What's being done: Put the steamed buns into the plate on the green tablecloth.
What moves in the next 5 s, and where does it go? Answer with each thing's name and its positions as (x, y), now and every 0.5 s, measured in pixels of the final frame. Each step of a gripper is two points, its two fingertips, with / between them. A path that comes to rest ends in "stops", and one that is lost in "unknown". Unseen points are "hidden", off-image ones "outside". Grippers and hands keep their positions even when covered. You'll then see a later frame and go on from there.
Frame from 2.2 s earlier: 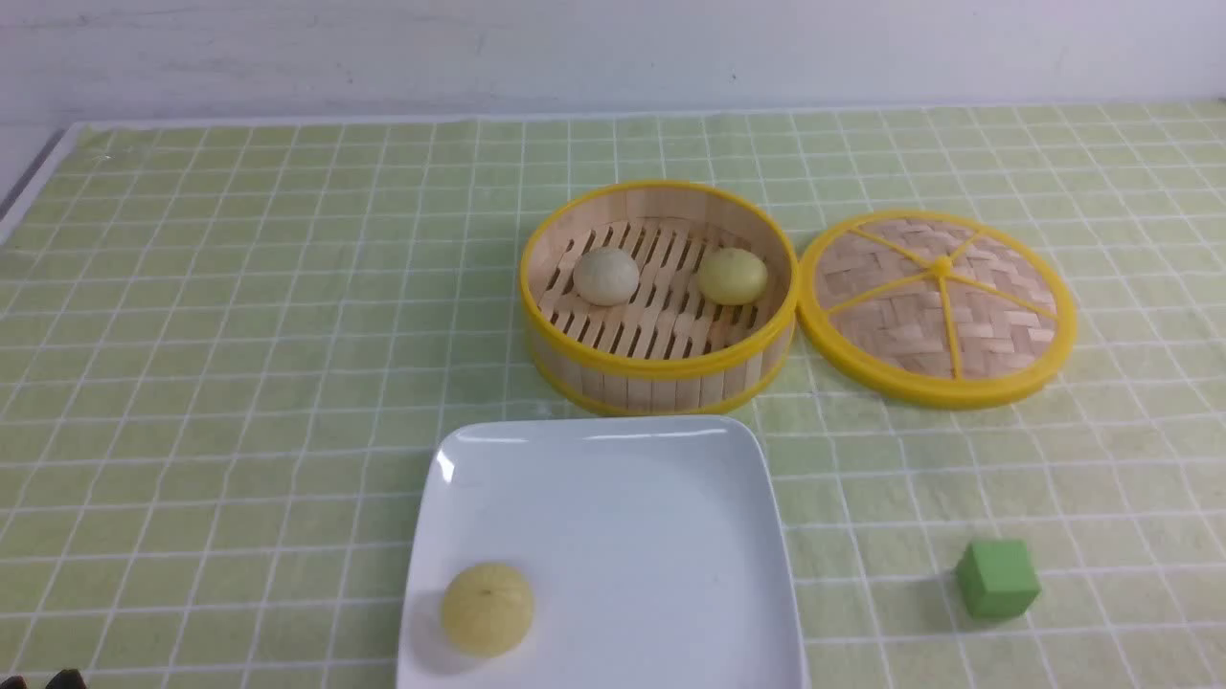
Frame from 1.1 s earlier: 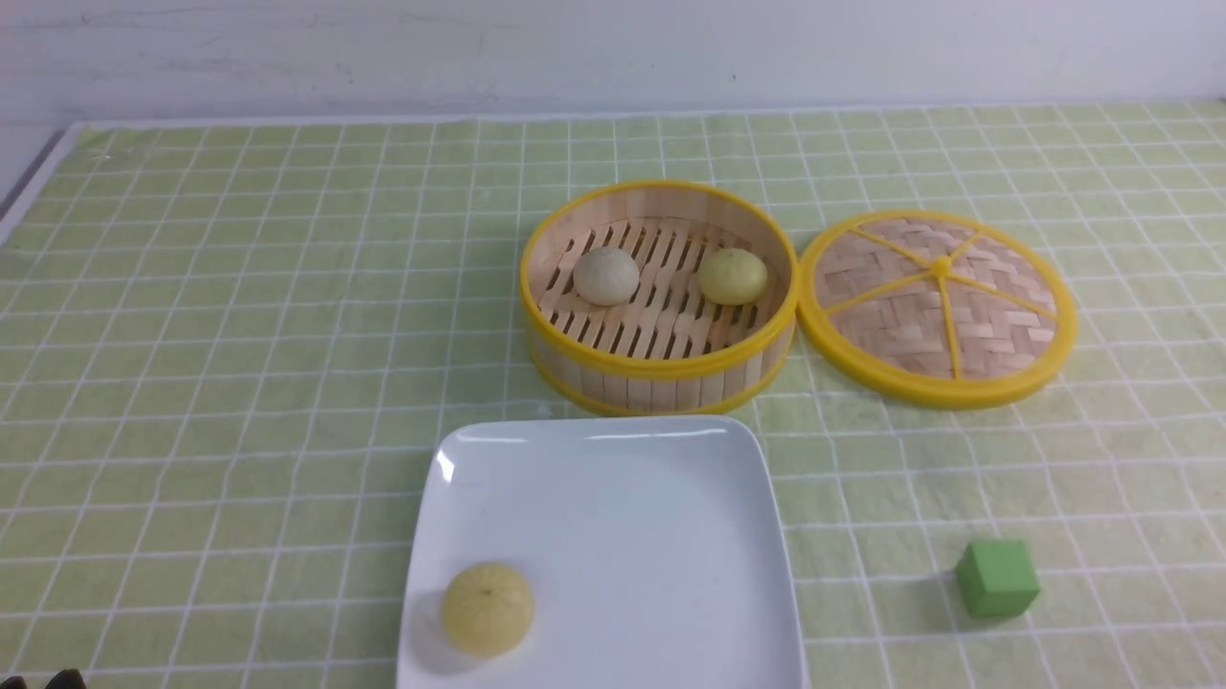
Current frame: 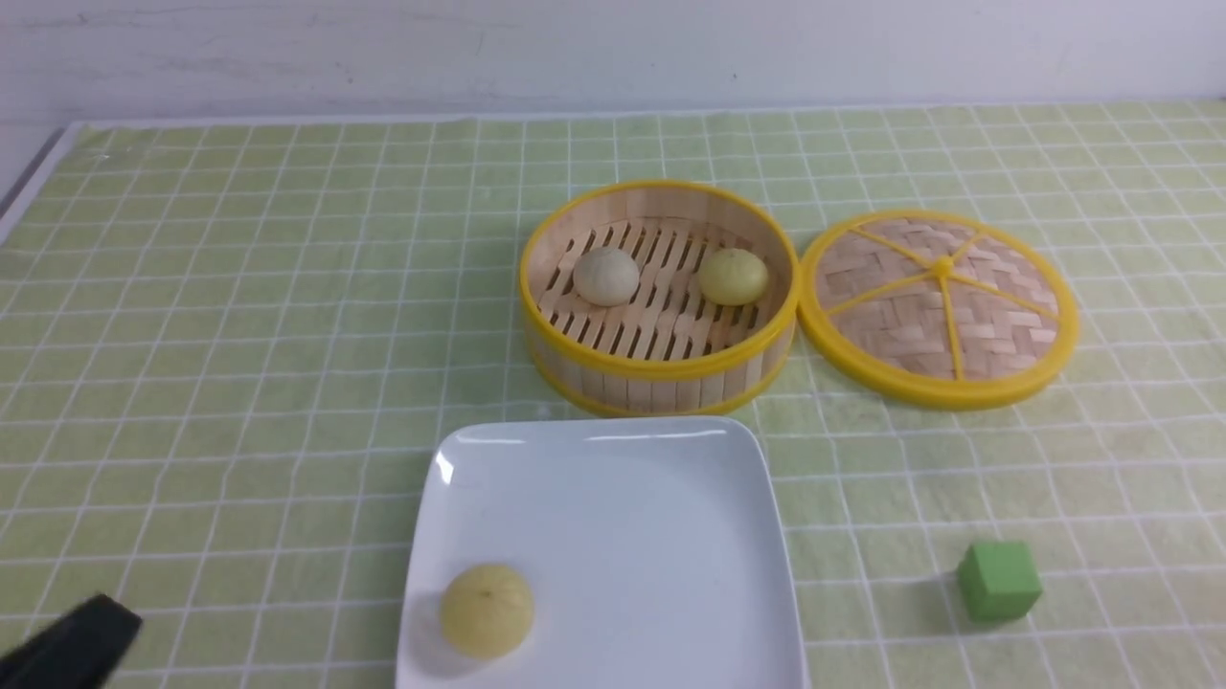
yellow steamed bun: (732, 276) (732, 276) (732, 276) (730, 278) (729, 280) (720, 373) (706, 525) (705, 561) stops
greyish-white steamed bun: (605, 276) (605, 276) (605, 276) (605, 276) (605, 276) (605, 276) (605, 276) (605, 276) (605, 276) (604, 279) (598, 318)
robot's left gripper: (119, 635)/(125, 626) outside (163, 669)/(167, 668) (151, 673)/(182, 665) (135, 676)/(199, 657) (137, 659)/(201, 641) (139, 639)/(203, 621) (162, 619)/(192, 608) (468, 390)/(476, 388) (567, 280)/(628, 275) (597, 307)/(615, 305)
robot's right gripper: outside outside (929, 652)/(930, 651) (779, 319)/(792, 316) (710, 280)/(754, 265) (733, 252)/(736, 251) (689, 539)/(707, 532) (881, 403)/(897, 394) (1148, 650)/(1148, 650) (1125, 650)/(1127, 649) (1102, 622)/(1105, 620)

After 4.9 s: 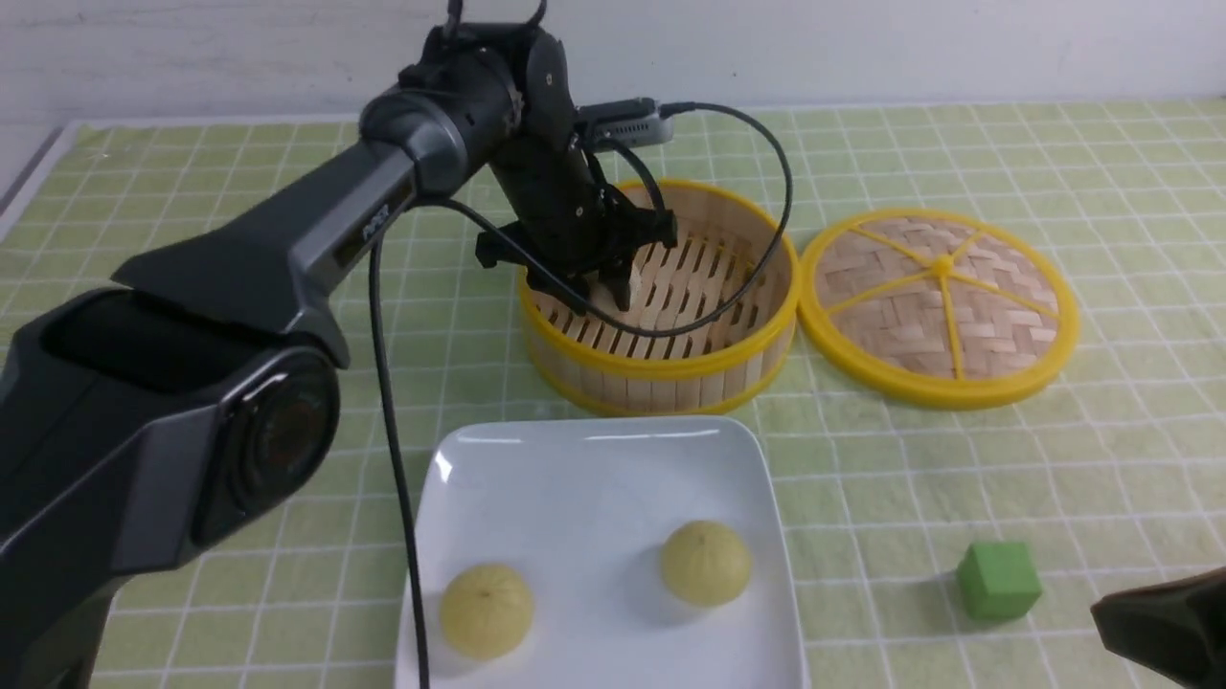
greyish-white steamed bun: (601, 283) (586, 459) (580, 553) stops
robot's left gripper: (589, 303)/(626, 300) (588, 233)/(592, 233) (572, 556)/(583, 559) (549, 489)/(640, 501) (575, 491)/(617, 496) (587, 482)/(588, 482) (506, 398)/(507, 398) (190, 334)/(191, 334) (115, 571)/(116, 571) (248, 542)/(252, 542) (243, 564)/(249, 565)
robot's right gripper: (1104, 622)/(1107, 620) (1109, 618)/(1113, 616) (1146, 622)/(1151, 618) outside outside outside outside outside outside stops

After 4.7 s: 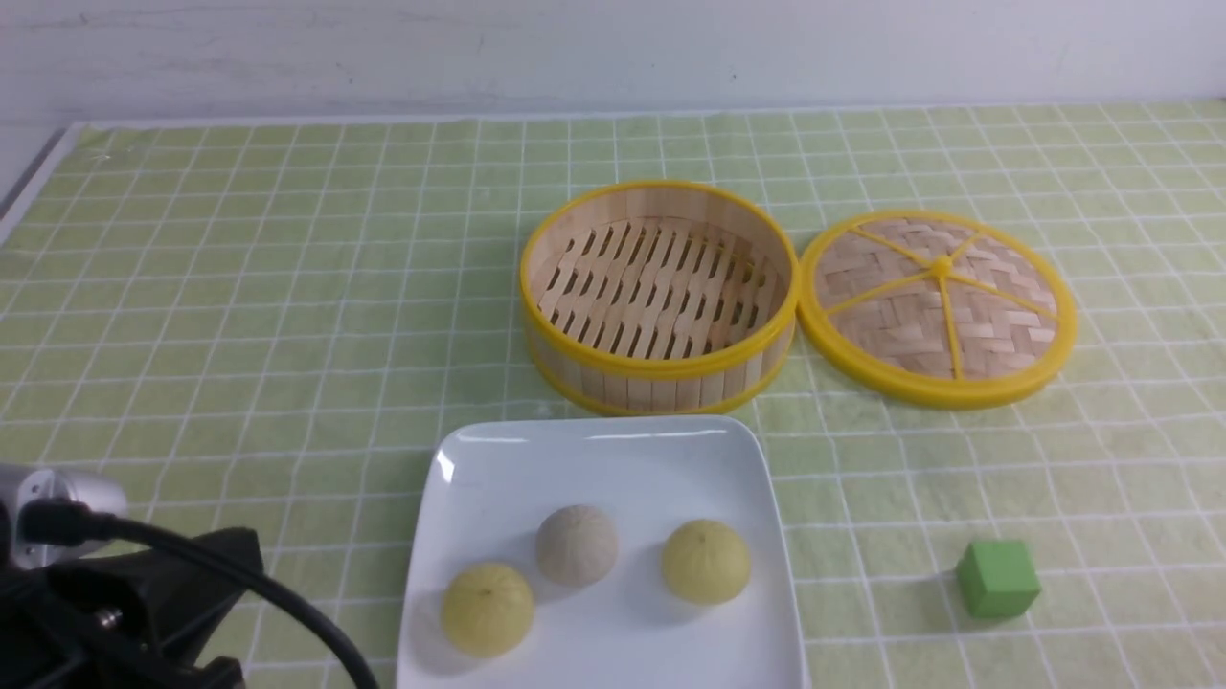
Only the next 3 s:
robot's left gripper: (243, 548)/(247, 549) (208, 628)/(214, 629) outside outside outside outside outside

